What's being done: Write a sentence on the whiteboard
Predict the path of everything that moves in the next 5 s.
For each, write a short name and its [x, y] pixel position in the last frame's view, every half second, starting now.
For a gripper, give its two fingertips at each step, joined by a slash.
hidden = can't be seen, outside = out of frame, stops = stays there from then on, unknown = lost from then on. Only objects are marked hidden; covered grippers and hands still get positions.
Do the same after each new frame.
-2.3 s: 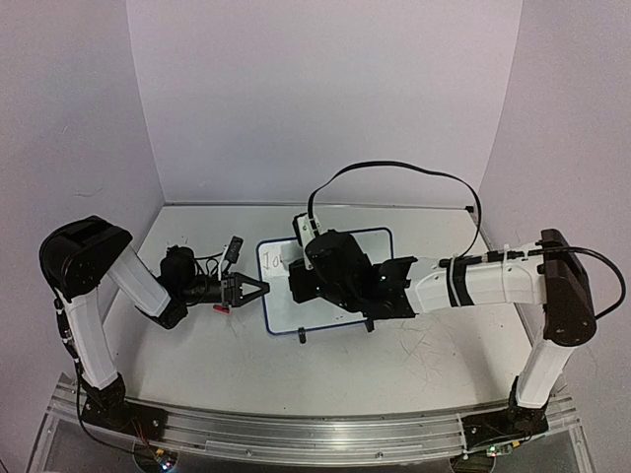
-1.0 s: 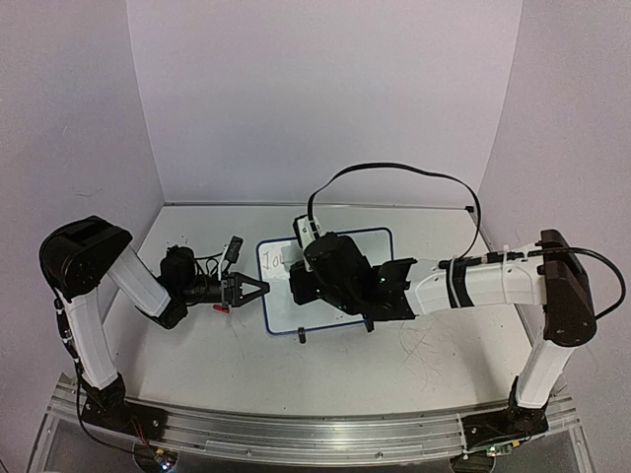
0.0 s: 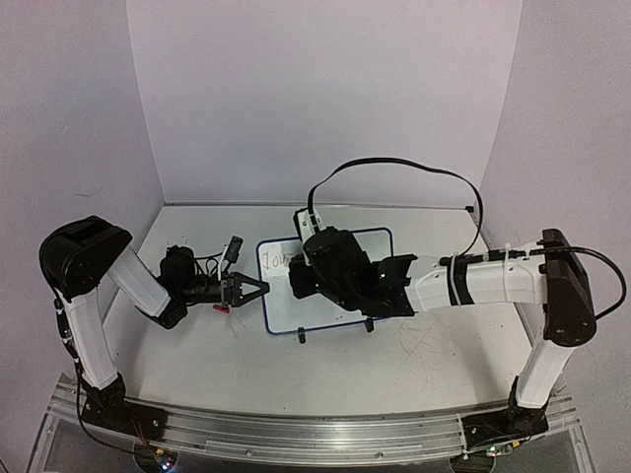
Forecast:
white marker with red tip: [294, 262] [293, 270] [291, 278] [287, 278] [305, 265] [303, 261] [303, 261] [304, 262] [304, 264] [304, 266] [304, 271]
right gripper: [290, 263]/[294, 258] [289, 271]/[293, 266] [287, 279]/[291, 273] [283, 279]/[287, 273] [301, 266]/[304, 260] [299, 262]/[302, 256] [299, 262]/[303, 256] [300, 263]/[304, 257] [300, 265]/[304, 259] [300, 267]/[304, 261] [301, 272]/[304, 266]

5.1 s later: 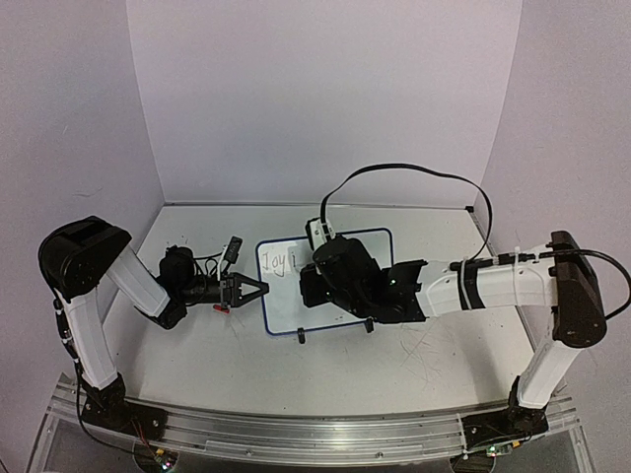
white marker with red tip: [305, 272] [305, 266] [306, 263] [307, 263] [308, 268] [308, 273] [307, 268] [306, 261] [308, 263] [311, 268] [317, 266]
right gripper: [301, 273]/[305, 267] [301, 267]/[305, 261] [302, 264]/[306, 258] [303, 264]/[307, 259] [304, 269]/[308, 263] [304, 274]/[308, 268] [303, 270]/[307, 264] [302, 263]/[306, 257] [304, 264]/[308, 259] [307, 270]/[311, 264] [313, 267]/[316, 261]

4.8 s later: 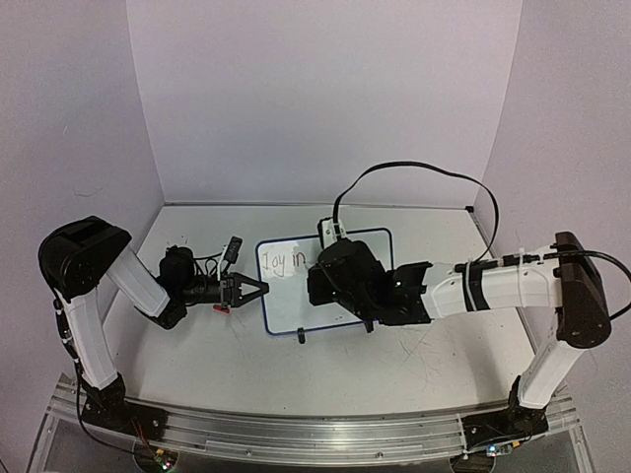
white marker with red tip: [312, 271] [326, 256] [346, 243] [344, 242] [332, 246] [334, 256] [333, 261] [329, 261] [326, 262] stops
right gripper: [308, 272]/[312, 267] [322, 256]/[325, 250] [342, 244]/[345, 238] [339, 243]/[343, 237] [327, 247]/[331, 241] [330, 257]/[333, 251] [329, 262]/[332, 256] [325, 262]/[328, 257] [322, 263]/[325, 258] stops

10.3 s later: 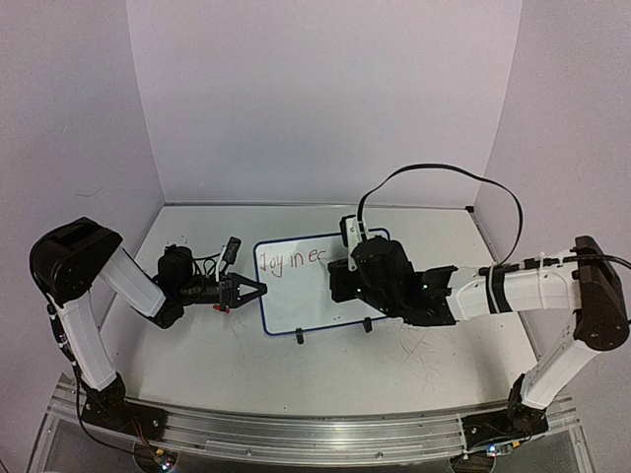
white marker with red tip: [331, 266] [334, 265] [336, 262] [336, 256] [338, 257] [340, 259] [342, 261] [344, 261] [342, 259] [338, 260] [339, 264]
right gripper: [327, 268]/[330, 262] [330, 266]/[333, 261] [332, 263]/[335, 258] [332, 258]/[335, 252] [334, 258]/[337, 253] [336, 260]/[339, 255] [338, 262]/[341, 257] [340, 262]/[343, 257] [338, 261]/[341, 256] [334, 262]/[337, 256] [335, 265]/[338, 260]

